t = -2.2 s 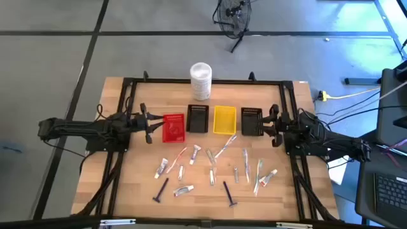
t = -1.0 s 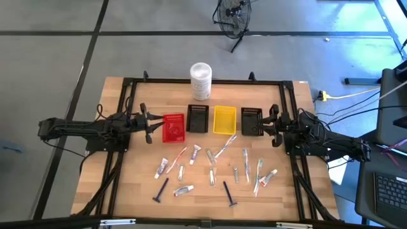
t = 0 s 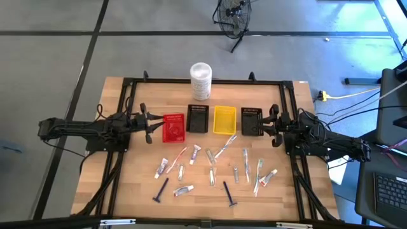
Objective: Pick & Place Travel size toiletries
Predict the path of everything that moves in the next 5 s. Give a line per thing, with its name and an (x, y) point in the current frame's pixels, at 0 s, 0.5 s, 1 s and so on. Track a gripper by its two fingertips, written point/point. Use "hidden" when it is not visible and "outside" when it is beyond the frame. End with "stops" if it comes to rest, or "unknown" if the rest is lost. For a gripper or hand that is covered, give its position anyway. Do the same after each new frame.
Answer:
robot's left gripper: (165, 118)/(166, 122) (165, 118)/(166, 122) (165, 118)/(166, 122) (166, 121)/(166, 125) (165, 121)/(165, 125) (163, 115)/(163, 121) (162, 119)/(163, 125) (161, 140)/(163, 145) (157, 155)/(160, 159) (160, 162)/(164, 166) (161, 163)/(163, 166)
robot's right gripper: (256, 125)/(256, 121) (256, 125)/(256, 121) (256, 126)/(256, 121) (258, 119)/(258, 114) (264, 102)/(266, 100) (268, 111)/(268, 103) (247, 123)/(246, 114) (222, 122)/(221, 113) (213, 119)/(214, 111) stops

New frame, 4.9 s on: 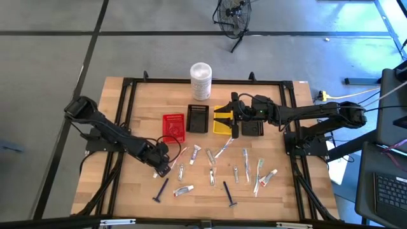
small toothpaste tube: (160, 168) (158, 167) (164, 156) (170, 136) (170, 126) (170, 121) (170, 118) stops
red plastic basket: (174, 128) (174, 128) (174, 128) (174, 128) (171, 128) (170, 124) (170, 120) stops
robot's left gripper: (160, 162)/(163, 166) (162, 163)/(163, 165) (168, 153)/(168, 154) (175, 131)/(176, 132) (174, 123)/(174, 124) (171, 114)/(173, 117) (172, 111)/(174, 115) (171, 118)/(173, 122) (172, 136)/(174, 141) (173, 142)/(175, 146) (177, 150)/(179, 154)
robot's right gripper: (214, 119)/(214, 111) (214, 119)/(214, 111) (214, 119)/(214, 112) (214, 119)/(214, 112) (214, 120)/(214, 112) (214, 120)/(214, 113) (214, 120)/(214, 113) (214, 125)/(214, 118) (219, 135)/(218, 128) (233, 137)/(231, 129) (224, 148)/(222, 141)

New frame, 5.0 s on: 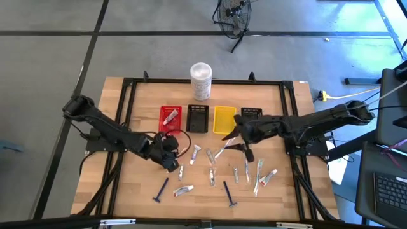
wrapped red toothbrush: (177, 160) (177, 160) (177, 160) (176, 160) (179, 151) (191, 129) (200, 115) stops
robot's left gripper: (177, 150)/(179, 154) (175, 155)/(178, 159) (176, 158)/(178, 161) (175, 159)/(176, 160) (182, 155)/(182, 155) (198, 123)/(198, 123) (200, 112)/(201, 113) (199, 114)/(201, 115) (198, 111)/(201, 113) (190, 111)/(193, 114) (182, 122)/(184, 125)
robot's right gripper: (224, 148)/(222, 141) (220, 149)/(219, 138) (220, 148)/(219, 138) (220, 148)/(219, 138) (220, 148)/(219, 139) (220, 142)/(220, 132) (222, 142)/(222, 132) (222, 142)/(222, 132) (223, 143)/(223, 133) (222, 147)/(222, 138) (217, 153)/(217, 144)

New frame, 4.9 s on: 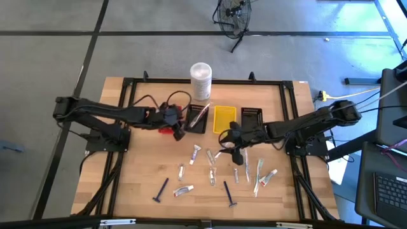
robot's left gripper: (183, 119)/(185, 123) (179, 125)/(180, 129) stops
robot's right gripper: (219, 152)/(219, 144) (211, 153)/(212, 145) (206, 157)/(209, 150) (208, 156)/(211, 150) (209, 157)/(212, 150) (209, 155)/(211, 152) (206, 154)/(207, 152) (216, 124)/(218, 121) (221, 117)/(222, 115) (222, 120)/(224, 117) (219, 122)/(222, 115)

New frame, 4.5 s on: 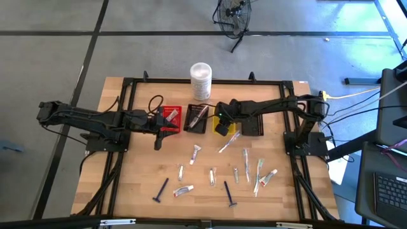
dark blue razor: (229, 195) (229, 195) (229, 195) (229, 195) (229, 195) (229, 195) (229, 194) (229, 194) (229, 193) (230, 192) (229, 184)
robot's right gripper: (222, 120)/(224, 117) (219, 122)/(222, 115) (221, 129)/(224, 124) (226, 159)/(231, 154) (228, 186)/(232, 182) (225, 192)/(229, 189) (224, 190)/(228, 187) (224, 189)/(227, 185) (223, 191)/(226, 187) (225, 188)/(227, 186) (223, 182)/(224, 180)

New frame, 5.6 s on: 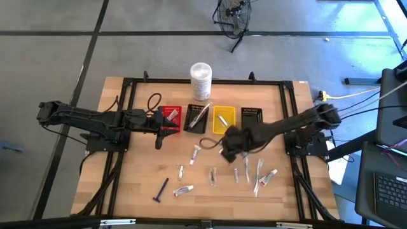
dark blue razor: (238, 148) hidden hidden hidden (250, 122) (250, 122) (250, 122) (250, 122) (250, 122) hidden hidden
robot's left gripper: (179, 127)/(179, 131) (179, 128)/(179, 132) (179, 128)/(179, 132) (179, 128)/(179, 132) (179, 126)/(179, 130) (176, 125)/(177, 128) (180, 138)/(180, 142) (189, 150)/(190, 154) (197, 152)/(198, 158) (195, 150)/(197, 155) (192, 150)/(194, 155)
robot's right gripper: (234, 143)/(235, 143) (247, 118)/(248, 117) (250, 117)/(251, 116) (248, 118)/(251, 116) (243, 116)/(249, 112) (234, 118)/(238, 113) (237, 129)/(240, 123) (227, 123)/(229, 118) (226, 125)/(228, 119) (226, 129)/(227, 124) (226, 130)/(227, 125)

